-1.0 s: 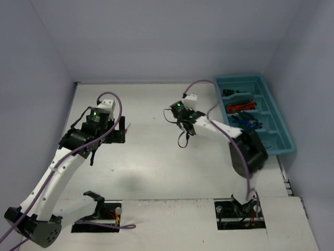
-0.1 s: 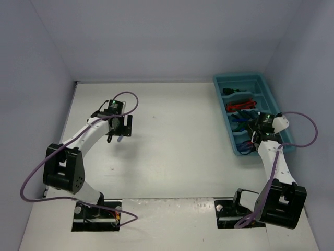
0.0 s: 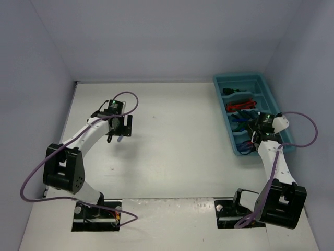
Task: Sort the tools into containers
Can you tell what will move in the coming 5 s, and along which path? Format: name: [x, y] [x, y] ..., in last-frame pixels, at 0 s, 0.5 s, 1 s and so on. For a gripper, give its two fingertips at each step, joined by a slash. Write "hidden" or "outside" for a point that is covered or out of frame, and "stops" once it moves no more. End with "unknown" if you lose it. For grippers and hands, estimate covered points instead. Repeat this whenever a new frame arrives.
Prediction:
blue-handled screwdriver with red collar: [123, 134] [127, 134] [133, 131] [150, 119] [158, 113] [175, 117] [233, 140] [249, 145] stops
robot's left gripper: [109, 135]/[127, 136] [121, 132]/[132, 133] [131, 131]/[133, 131] [150, 116]/[152, 115] [155, 110]/[157, 109] [144, 117]/[156, 113] [120, 116]/[137, 115] [115, 118]/[133, 117] [104, 118]/[123, 118] [80, 129]/[105, 128] [65, 143]/[92, 140]
robot's right gripper: [249, 129]/[257, 140] [244, 121]/[253, 131] [226, 116]/[237, 123] [164, 122]/[175, 120] [150, 120]/[155, 118] [172, 117]/[175, 117] [252, 129]/[254, 132] [253, 133]/[264, 148] [247, 117]/[265, 130] [251, 130]/[274, 139] [252, 149]/[276, 155]

